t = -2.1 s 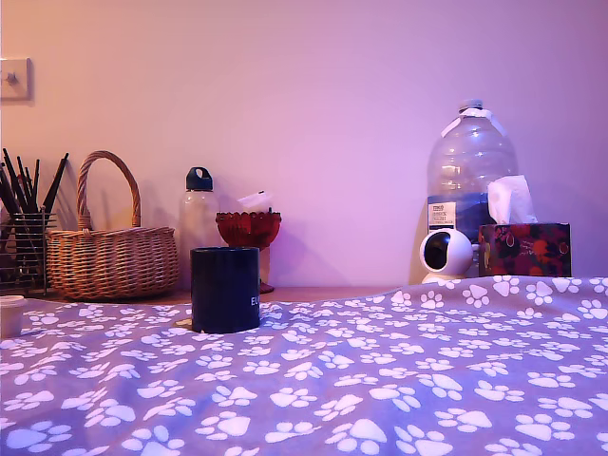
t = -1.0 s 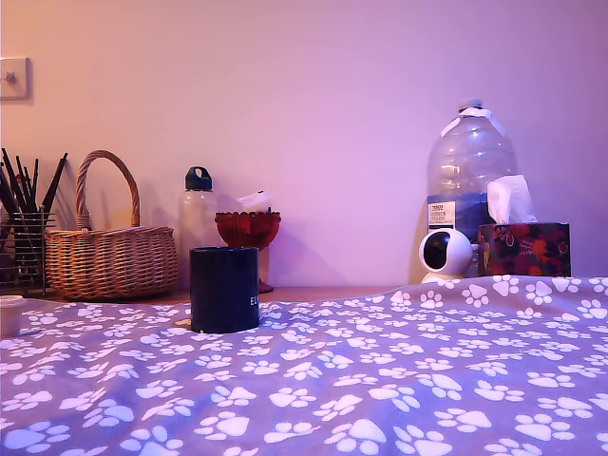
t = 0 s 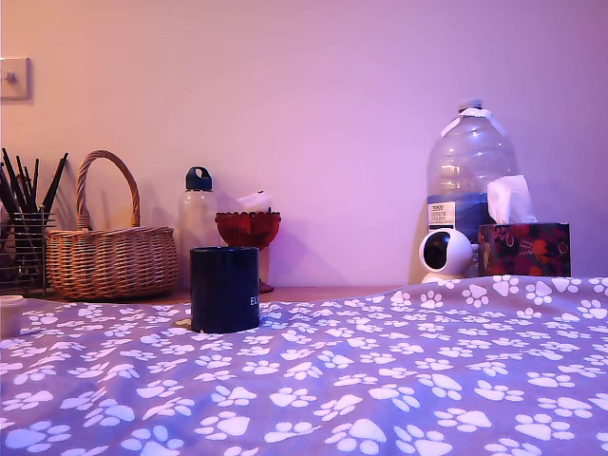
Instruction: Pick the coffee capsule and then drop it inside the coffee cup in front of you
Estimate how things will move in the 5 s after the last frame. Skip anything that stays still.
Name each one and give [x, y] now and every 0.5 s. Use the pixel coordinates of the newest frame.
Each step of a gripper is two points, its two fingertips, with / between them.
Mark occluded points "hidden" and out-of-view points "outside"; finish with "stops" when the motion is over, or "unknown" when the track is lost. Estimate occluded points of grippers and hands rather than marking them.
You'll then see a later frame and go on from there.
gripper: outside outside outside outside outside outside outside outside/[6, 302] outside/[12, 306] outside/[30, 302] outside/[35, 310]

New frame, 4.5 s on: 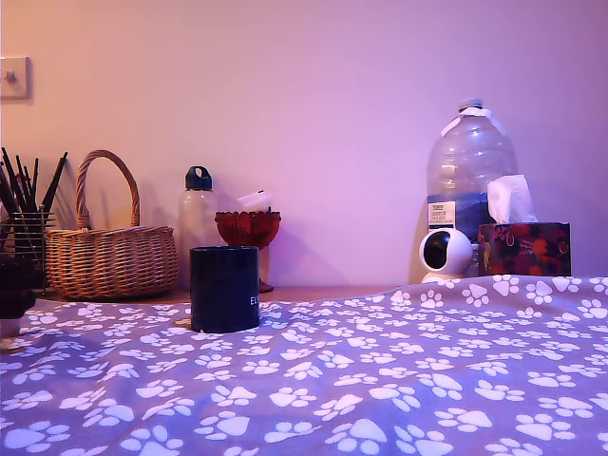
white coffee capsule: [8, 316] [8, 316] [8, 316] [9, 316] [24, 301] [67, 238] [107, 197] [151, 171] [171, 173] [171, 176] [189, 162]
gripper: outside/[30, 302] outside/[35, 310] outside/[28, 319] outside/[22, 317] [20, 315]/[41, 313] [68, 254]/[87, 252] [108, 208]/[126, 205] [159, 179]/[175, 176] [175, 177]/[192, 174] [173, 197]/[189, 193] [186, 169]/[202, 165]

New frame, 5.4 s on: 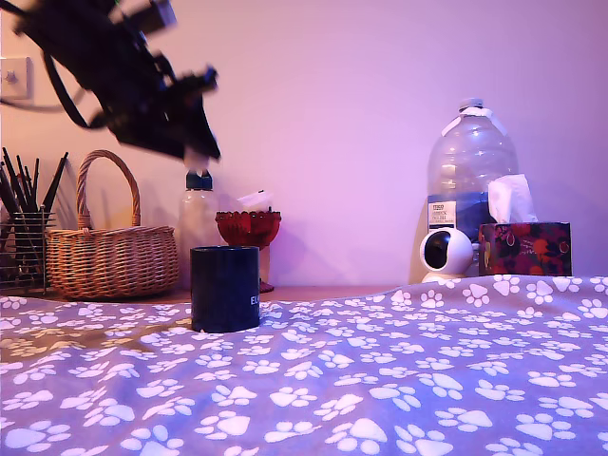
white coffee capsule: [199, 153] [210, 181] [218, 207] [222, 219] [221, 237] [221, 243] [221, 244] [221, 245] hidden hidden hidden
gripper: [200, 157]/[216, 153] [217, 173]/[233, 170] [217, 224]/[233, 220] [224, 228]/[240, 225] [223, 253]/[239, 251] [223, 255]/[239, 253] [222, 255]/[238, 253] [222, 256]/[238, 253] [221, 256]/[239, 253] [209, 252]/[251, 246] [217, 226]/[250, 220]

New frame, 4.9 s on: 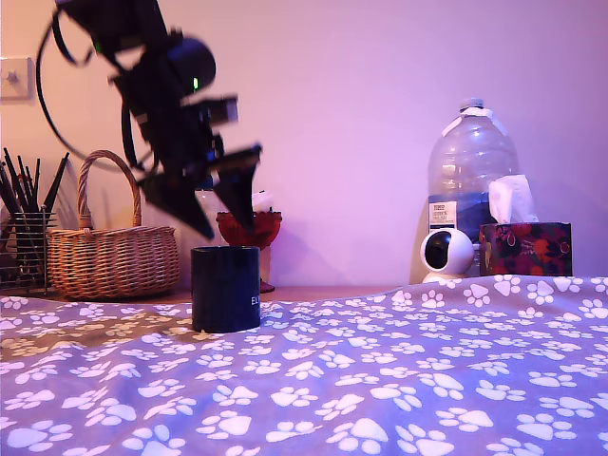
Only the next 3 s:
gripper: [213, 240]/[252, 234] [234, 198]/[245, 196] [181, 201]/[182, 201] [72, 215]/[73, 215] outside outside outside

